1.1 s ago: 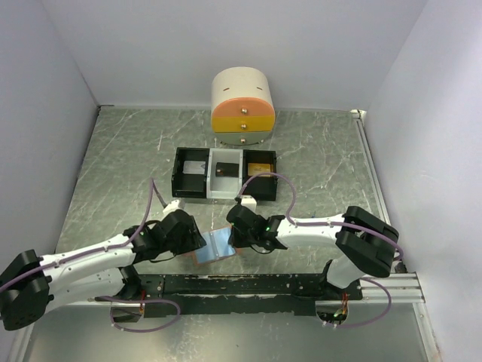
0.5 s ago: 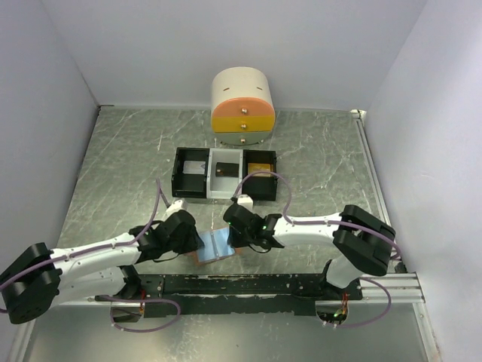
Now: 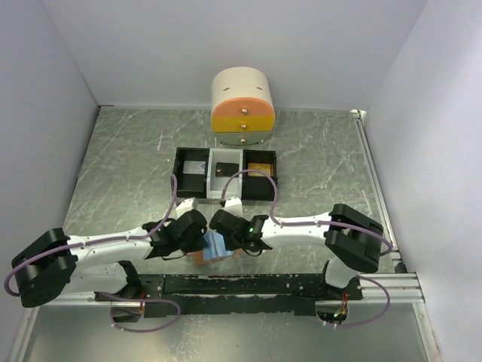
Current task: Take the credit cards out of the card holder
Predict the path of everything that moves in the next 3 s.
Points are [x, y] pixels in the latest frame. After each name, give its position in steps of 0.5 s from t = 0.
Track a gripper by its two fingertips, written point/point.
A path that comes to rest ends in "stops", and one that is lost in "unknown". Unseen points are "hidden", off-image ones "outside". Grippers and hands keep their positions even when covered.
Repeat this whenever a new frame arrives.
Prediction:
robot's left gripper: [206, 244]/[206, 244] [199, 246]/[205, 245] [190, 235]/[212, 231] [170, 205]/[193, 200] [135, 187]/[161, 178] [111, 178]/[139, 166] [106, 176]/[135, 165]
robot's right gripper: [227, 242]/[228, 241] [228, 240]/[231, 240] [238, 213]/[255, 212] [270, 172]/[297, 173] [294, 151]/[321, 155] [304, 123]/[335, 124] [295, 125]/[325, 124]

